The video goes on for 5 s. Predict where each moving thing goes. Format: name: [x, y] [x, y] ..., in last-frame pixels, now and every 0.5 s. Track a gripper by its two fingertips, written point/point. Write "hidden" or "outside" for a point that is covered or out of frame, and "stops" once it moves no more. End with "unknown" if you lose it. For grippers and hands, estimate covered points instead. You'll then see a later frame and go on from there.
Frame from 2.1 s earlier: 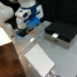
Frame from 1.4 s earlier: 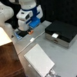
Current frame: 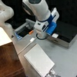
gripper: [48, 34]/[54, 26] [51, 37]/[57, 28] [54, 37]/[59, 29] [55, 39]/[59, 30] [55, 37]/[58, 28] [54, 38]/[57, 29] [54, 40]/[56, 31] [54, 40]/[56, 31] [55, 38]/[56, 32] [56, 35]/[56, 34] [56, 35]/[57, 34]

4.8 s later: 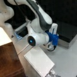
black jewelry box lid: [63, 29] [63, 28] [63, 26] [63, 29] stops
gripper: [56, 35]/[56, 34] [57, 33]/[57, 32] [57, 28]/[58, 28] [59, 24]/[59, 23] [61, 20]/[61, 19] [60, 20]/[61, 19] [58, 25]/[61, 17] [55, 32]/[59, 23] [54, 38]/[56, 29] [54, 40]/[56, 30] [55, 41]/[57, 31]

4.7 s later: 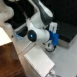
black jewelry box lid: [63, 29] [63, 29] [63, 29] [63, 29] [63, 29] [63, 29] [63, 29] [63, 28] [63, 27] [64, 25] [64, 22]
gripper: [54, 40]/[57, 31] [55, 41]/[56, 31] [55, 40]/[56, 30] [55, 40]/[57, 31] [55, 39]/[56, 30] [55, 37]/[56, 32] [56, 35]/[56, 34] [55, 34]/[56, 33] [56, 30]/[57, 29] [58, 27]/[58, 26] [59, 21]/[59, 20]

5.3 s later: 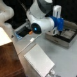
black jewelry box lid: [65, 21] [65, 19] [66, 18] [67, 17] [67, 16] [68, 16] [68, 16] [67, 17] [67, 17] [69, 15] [69, 15]
gripper: [60, 19]/[60, 18] [63, 16]/[63, 15] [65, 14]/[65, 13] [67, 12]/[67, 11] [68, 10]/[68, 10] [69, 9]/[69, 9] [70, 8]/[70, 8] [70, 14]/[72, 7] [71, 15]/[73, 4] [73, 12]/[75, 2] [74, 11]/outside

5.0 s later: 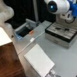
black jewelry box lid: [69, 15] [69, 14] [70, 14] stops
gripper: [74, 11]/outside [76, 11]/outside outside outside [74, 11]/outside [68, 16]/[71, 4] [59, 18]/[62, 7] [52, 19]/[55, 8] [47, 18]/[51, 8] [46, 19]/[50, 8] [45, 19]/[49, 9]

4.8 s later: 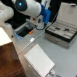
gripper: [46, 19]/[49, 9] [44, 20]/[48, 9] [42, 22]/[46, 11] [41, 24]/[45, 14] [40, 25]/[44, 16] [37, 27]/[41, 18] [32, 28]/[37, 20] [28, 28]/[34, 21] [25, 29]/[31, 23] [26, 29]/[32, 24] [26, 30]/[32, 25]

